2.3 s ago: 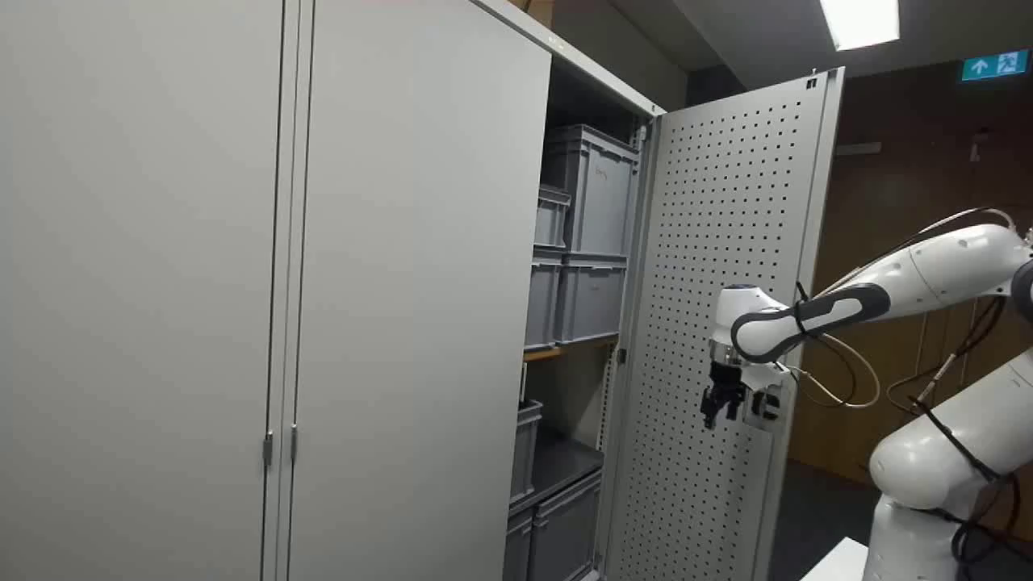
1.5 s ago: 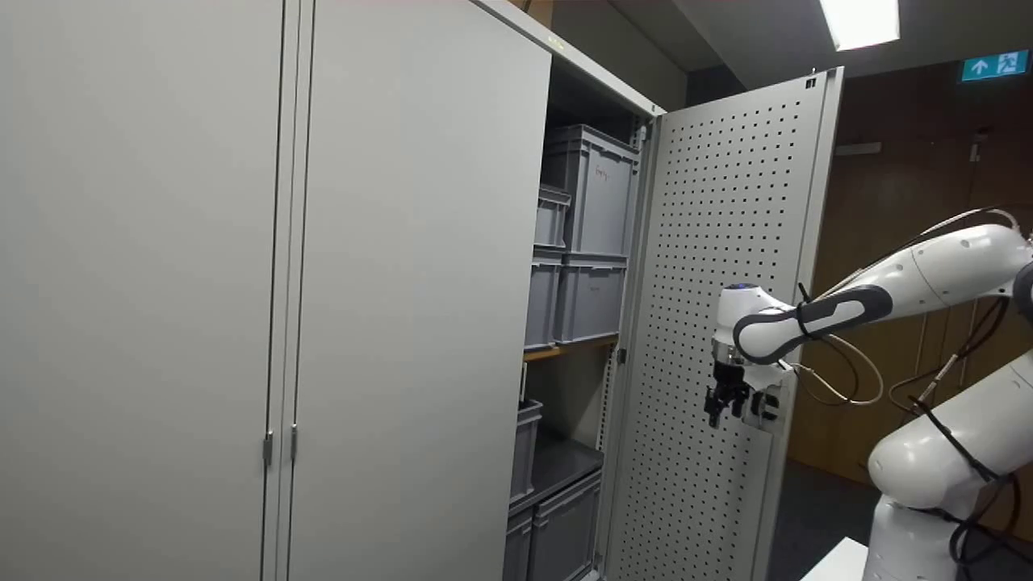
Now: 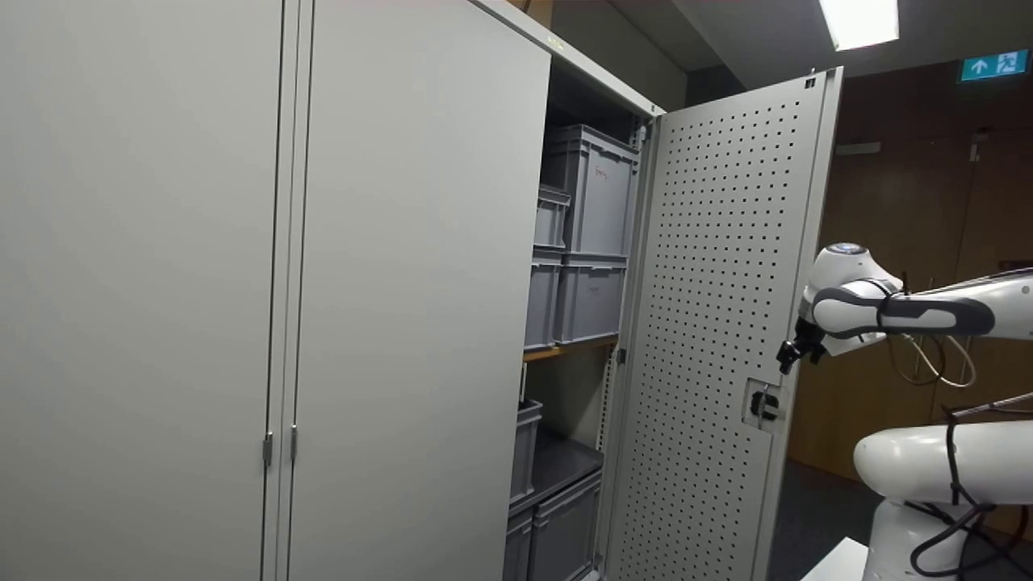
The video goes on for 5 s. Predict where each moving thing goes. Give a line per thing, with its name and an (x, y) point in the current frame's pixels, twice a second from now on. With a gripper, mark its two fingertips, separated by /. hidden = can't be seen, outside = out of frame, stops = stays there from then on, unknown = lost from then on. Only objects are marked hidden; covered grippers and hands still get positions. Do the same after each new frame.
gripper: (812, 362)/(785, 372) (825, 351)/(799, 360) (840, 356)/(816, 364) (844, 365)/(823, 373) (833, 353)/(813, 362) (829, 346)/(807, 353) (818, 346)/(797, 351) (818, 346)/(796, 351) (818, 339)/(796, 345) (805, 330)/(784, 337) (796, 327)/(776, 334)

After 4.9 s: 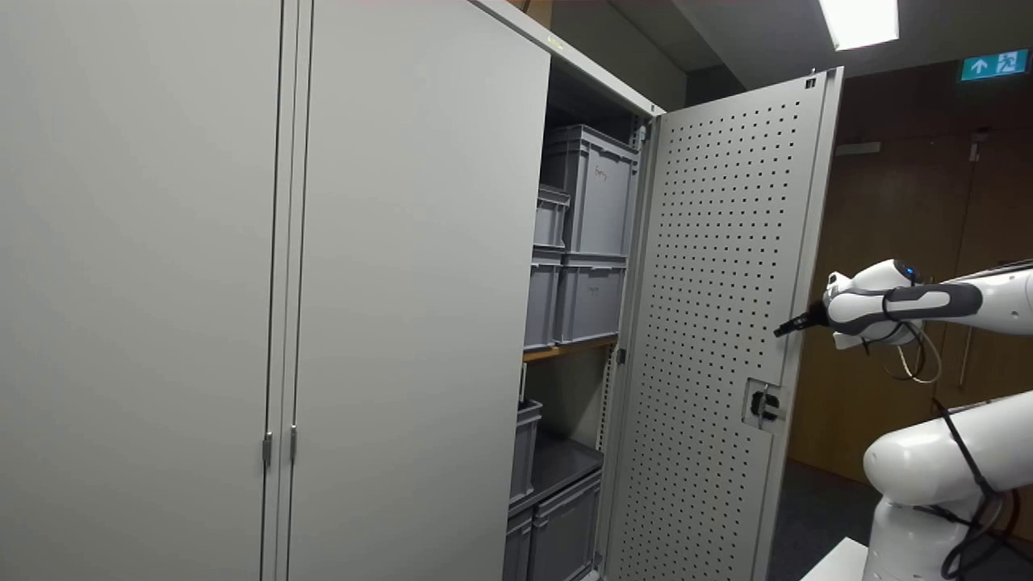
grey metal cabinet door: (712, 341) (711, 341) (709, 340) (706, 339) (704, 339) (699, 337) (690, 336) (681, 334) stops
gripper: (797, 327)/(776, 334) (794, 325)/(774, 331) (789, 322)/(769, 328) (780, 322)/(762, 328) (775, 320)/(758, 327) (765, 316)/(749, 324) (742, 309)/(730, 318) (723, 306)/(714, 316) (717, 305)/(709, 317) stops

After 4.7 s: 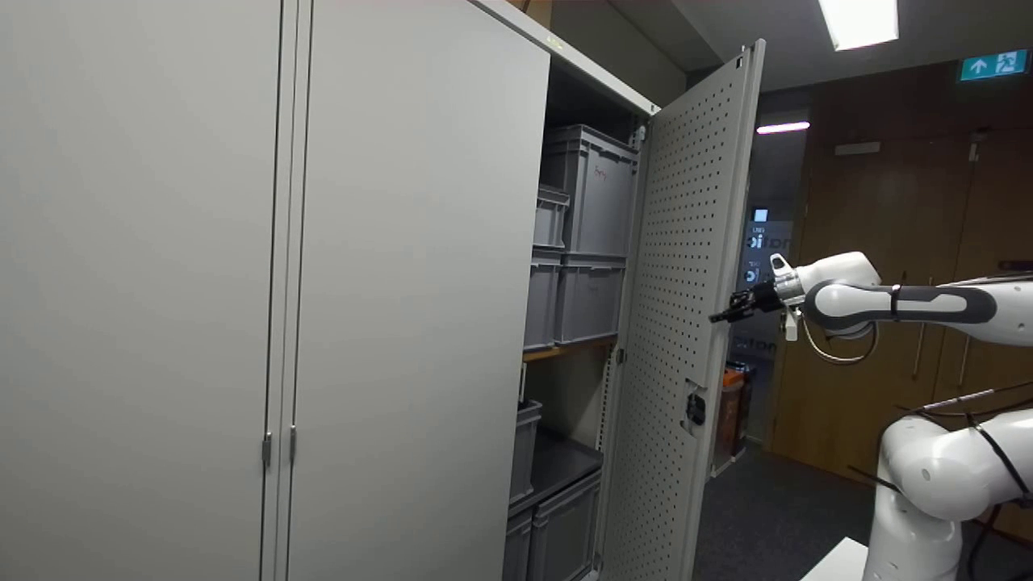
grey metal cabinet door: (676, 334) (676, 334) (675, 334) (672, 333) (661, 332) (650, 331) (648, 331) (645, 331) (640, 330) (635, 330) (631, 329)
gripper: (715, 305)/(709, 319) (713, 305)/(708, 320) (711, 305)/(707, 320) (710, 304)/(708, 321) (693, 283)/(691, 300) (677, 276)/(676, 294) (674, 274)/(673, 292) (667, 274)/(665, 291) (657, 273)/(655, 290) (647, 273)/(646, 290) (641, 275)/(639, 291)

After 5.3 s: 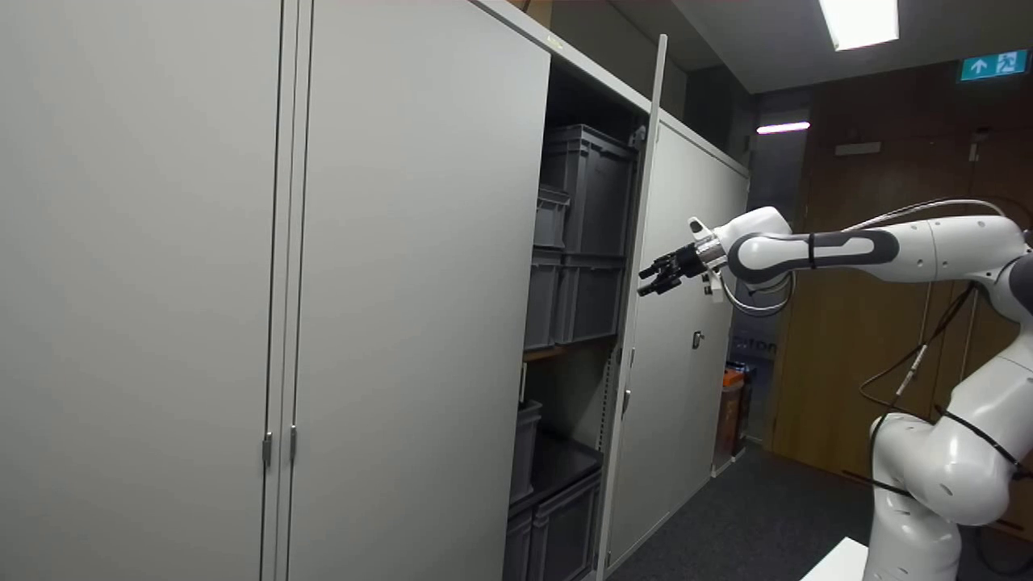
gripper: (639, 276)/(638, 292) (639, 276)/(638, 292) (639, 276)/(638, 292) (639, 276)/(638, 292) (640, 281)/(639, 297) (635, 286)/(638, 303) (651, 290)/(657, 305) (675, 286)/(682, 300) (695, 276)/(696, 288) (711, 277)/(707, 288) (717, 278)/(709, 287)

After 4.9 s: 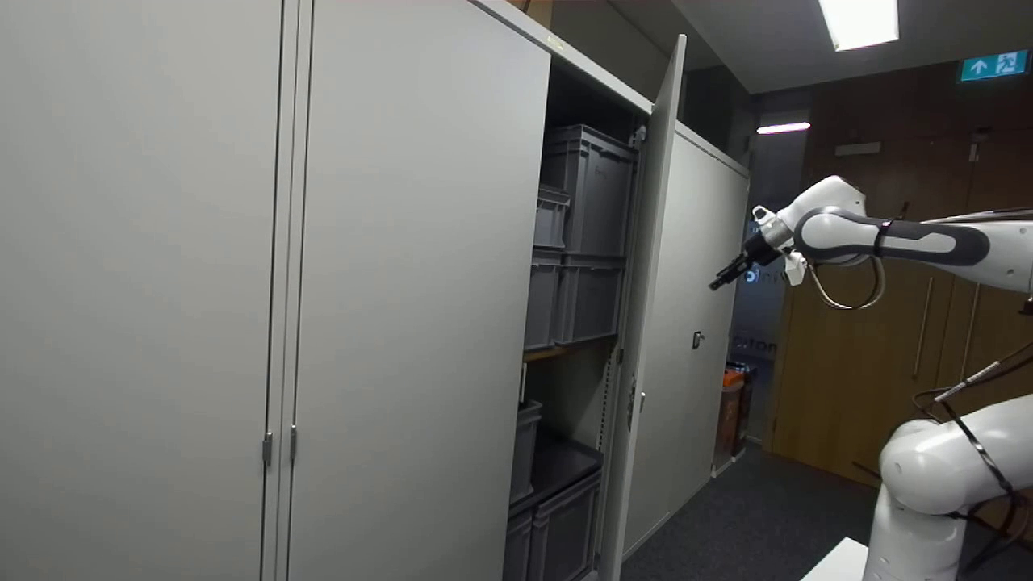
grey metal cabinet door: (639, 329) (638, 329) (639, 329) (638, 329) (637, 329) (636, 329) (632, 329) (626, 329) (619, 329) (613, 329) (609, 330)
gripper: (718, 277)/(711, 287) (699, 281)/(694, 286) (677, 278)/(677, 278) (665, 273)/(665, 273) (657, 273)/(657, 273) (651, 273)/(651, 273) (643, 272)/(643, 272) (632, 271)/(632, 271) (619, 269)/(619, 269) (609, 267)/(609, 267) (599, 267)/(599, 267)

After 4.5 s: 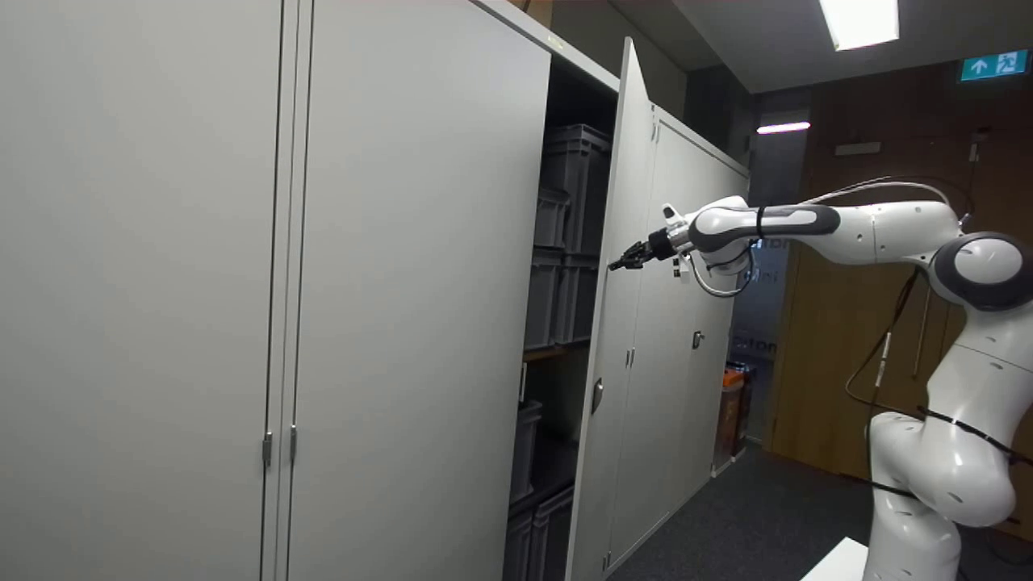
grey metal cabinet door: (613, 329) (609, 330) (605, 330) (600, 331) (596, 331) (592, 331) stops
gripper: (609, 267)/(609, 267) (600, 267)/(600, 267) (590, 266)/(590, 266) (582, 264)/(581, 264) (574, 262)/(574, 262) (568, 261)/(568, 261) (565, 262)/(565, 262) stops

